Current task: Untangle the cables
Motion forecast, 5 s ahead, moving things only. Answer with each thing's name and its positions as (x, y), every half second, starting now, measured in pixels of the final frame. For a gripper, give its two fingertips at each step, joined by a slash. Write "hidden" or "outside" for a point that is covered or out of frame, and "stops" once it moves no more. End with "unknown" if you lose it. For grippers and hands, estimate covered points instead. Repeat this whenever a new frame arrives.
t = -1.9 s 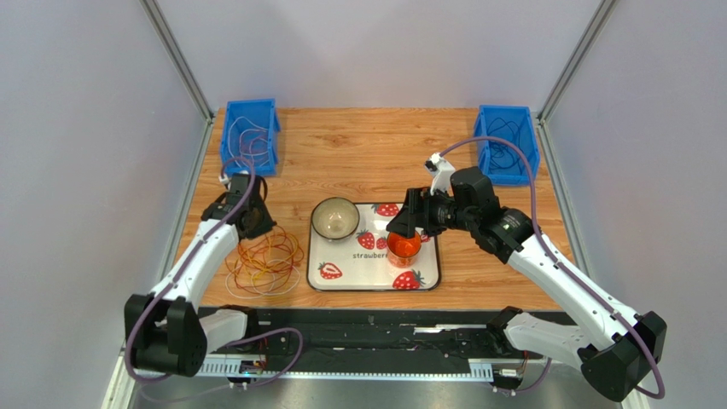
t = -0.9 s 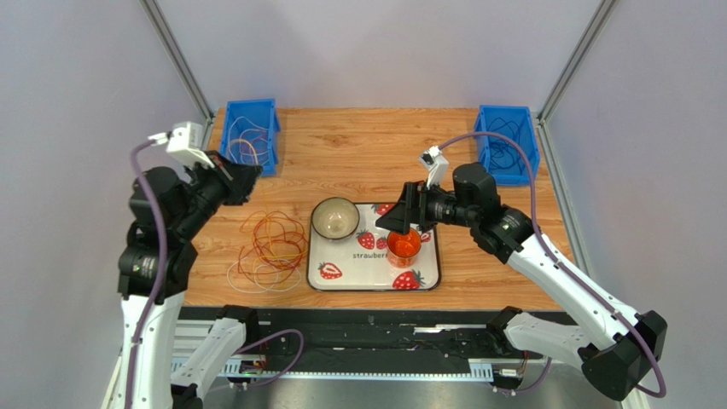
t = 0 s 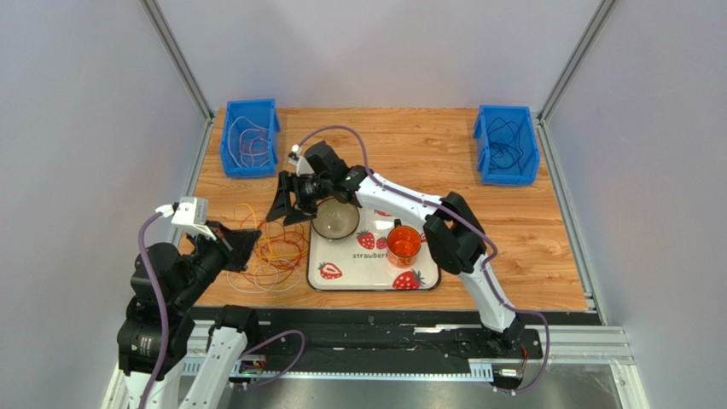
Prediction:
yellow cable: (267, 245) (267, 247) (267, 247) (273, 238) (304, 196) (315, 199) (326, 203) (329, 212) (325, 221) (318, 227) (273, 177)
red cable: (273, 253) (273, 253) (273, 252) (277, 247) (285, 233) (294, 245) (303, 256) (305, 262) stops
orange cable: (273, 250) (273, 250) (273, 250) (276, 249) (284, 242) (285, 250) (286, 258) (283, 262) (279, 263) stops
white cable: (264, 269) (264, 269) (264, 268) (268, 266) (279, 258) (283, 261) (287, 265) stops
robot's left gripper: (260, 229)/(260, 229) (257, 234)/(257, 234) (256, 236)/(256, 236) (253, 237)/(261, 238) (240, 235)/(266, 235) (237, 231)/(263, 229) (258, 224)/(277, 230) (275, 206)/(289, 223) (294, 191)/(302, 205) (299, 193)/(299, 193) (242, 126)/(242, 126)
robot's right gripper: (268, 220)/(283, 223) (252, 246)/(265, 248) (255, 245)/(255, 245) (280, 198)/(280, 198) (310, 151)/(310, 151) (336, 151)/(336, 151) (337, 159)/(337, 159) (333, 180)/(333, 180) (327, 195)/(327, 195) (314, 207)/(314, 203) (332, 204)/(345, 189)

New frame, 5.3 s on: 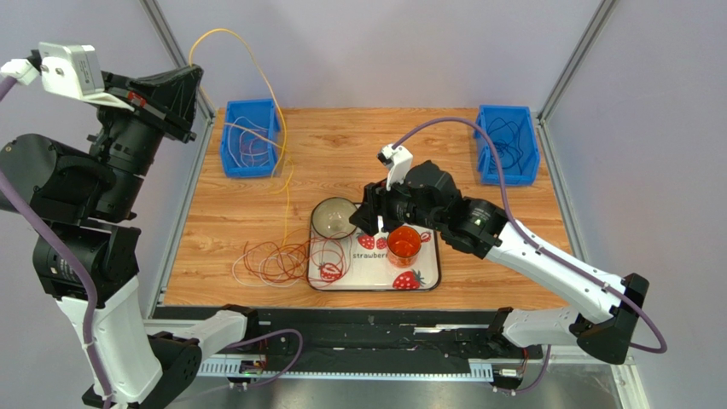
yellow cable: (241, 142) (237, 133) (247, 118) (243, 109) (239, 102) (235, 99) (230, 95) (227, 84) (222, 74) (224, 74) (235, 79)
red cable: (300, 262) (300, 262) (300, 262) (297, 262) (293, 263) (284, 266) (275, 268) stops
white cable: (282, 267) (282, 267) (282, 267) (280, 267) (279, 268) (274, 270) (269, 273) stops
robot's left gripper: (199, 64)/(199, 64) (192, 51)/(192, 51) (203, 61)/(203, 61) (200, 61)/(200, 61) (197, 62)/(197, 62) (149, 63)/(149, 63) (170, 44)/(170, 44) (190, 23)/(190, 23) outside outside (185, 1)/(185, 1)
robot's right gripper: (350, 219)/(367, 210) (342, 250)/(361, 246) (338, 260)/(355, 256) (343, 258)/(343, 258) (287, 259)/(287, 259) (233, 255)/(233, 255) (282, 265)/(299, 253) (336, 241)/(355, 229) (365, 255)/(384, 244) (368, 260)/(386, 250) (367, 262)/(385, 252)

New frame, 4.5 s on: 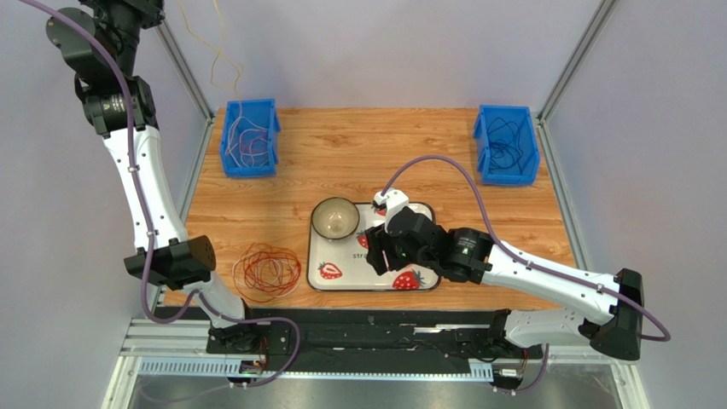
yellow cable: (224, 74) (236, 79) (234, 85) (236, 98) (240, 113) (247, 132) (252, 135) stops
robot's left gripper: outside (188, 6)/(188, 6) (192, 28)/(192, 28) (208, 66)/(208, 66) (205, 78)/(205, 78) (220, 102)/(220, 102) (233, 115)/(233, 115) (233, 124)/(241, 120) (220, 118)/(238, 109) (214, 144)/(231, 134) (225, 203)/(244, 194)

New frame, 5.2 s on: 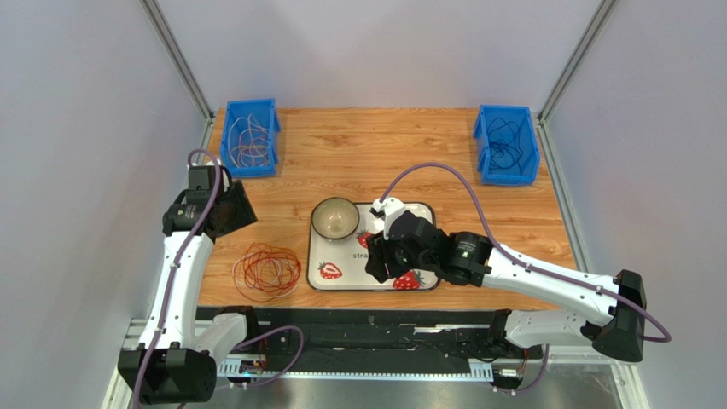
red cable: (270, 270) (270, 270) (270, 270) (270, 266) (270, 202) (274, 189) (278, 140) (289, 154) (311, 138) (325, 136) (339, 189)
orange cable: (269, 272) (269, 272) (269, 272) (269, 270) (265, 206) (268, 201) (278, 203) stops
white cable: (267, 274) (267, 274) (267, 274) (267, 273) (255, 217) (257, 208) (263, 204) stops
robot's left gripper: (236, 225)/(254, 218) (245, 249)/(263, 239) (249, 268)/(262, 257) (261, 243)/(261, 243) (262, 172)/(262, 172) (263, 143)/(263, 143) (242, 64)/(242, 64) (267, 104)/(267, 104) (271, 78)/(271, 78) (280, 75)/(280, 75) (290, 86)/(290, 86)
robot's right gripper: (367, 270)/(381, 261) (370, 272)/(384, 263) (371, 273)/(384, 264) (372, 273)/(386, 264) (375, 272)/(389, 263) (372, 272)/(386, 263) (370, 272)/(384, 264) (342, 258)/(357, 246) (307, 207)/(322, 197) (301, 164)/(309, 164) (311, 151)/(313, 154)

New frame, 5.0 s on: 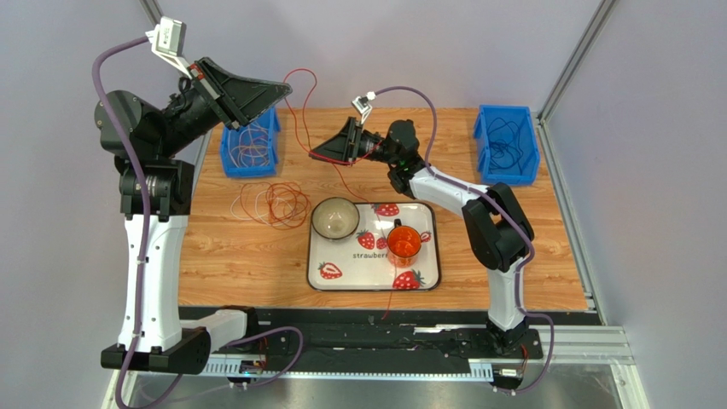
red cable: (338, 188) (339, 201) (340, 207) (340, 209) (340, 209) (338, 205) (334, 194) (340, 174) (392, 125) (446, 87) (480, 84)
robot's left gripper: (289, 85)/(289, 85) (309, 133)/(309, 133) (310, 148)/(310, 148) (310, 148)/(310, 148) (309, 144)/(309, 144) (309, 144)/(309, 144) (307, 151)/(307, 151) (310, 167)/(310, 167) (315, 170)/(321, 173) (299, 190)/(313, 191) (267, 221)/(288, 224)
robot's right gripper: (310, 152)/(312, 154) (321, 154)/(317, 158) (321, 166)/(317, 173) (324, 176)/(321, 183) (323, 189)/(320, 193) (320, 195)/(320, 195) (324, 177)/(324, 177) (341, 123)/(341, 123) (396, 86)/(396, 86) (478, 34)/(478, 34) (516, 37)/(516, 37)

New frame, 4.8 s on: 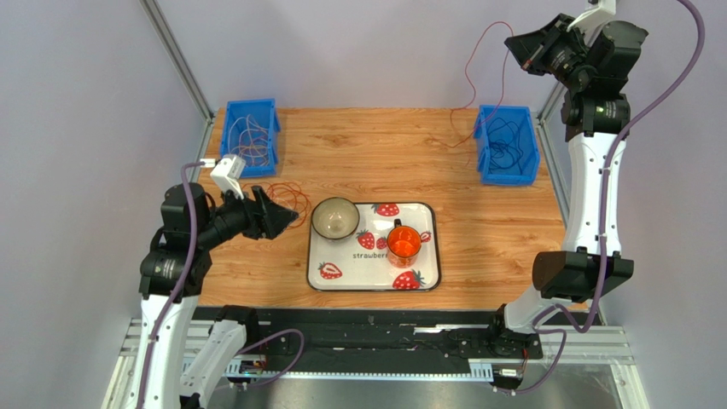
red cable: (475, 85) (486, 83) (519, 83) (520, 97) (519, 108) (518, 117) (513, 124) (507, 132) (505, 141) stops
robot's left gripper: (279, 210)/(298, 213) (256, 227)/(277, 228) (254, 228)/(275, 227) (253, 228)/(273, 227) (250, 227)/(269, 225) (246, 222)/(264, 219) stops
robot's right gripper: (508, 39)/(508, 39) (529, 37)/(529, 37) (547, 42)/(547, 42) (554, 55)/(554, 55) (564, 58)/(564, 58) (561, 70)/(561, 70) (543, 92)/(543, 92) (521, 108)/(521, 108) (516, 121)/(517, 122) (525, 94)/(534, 97) (525, 77)/(534, 81)

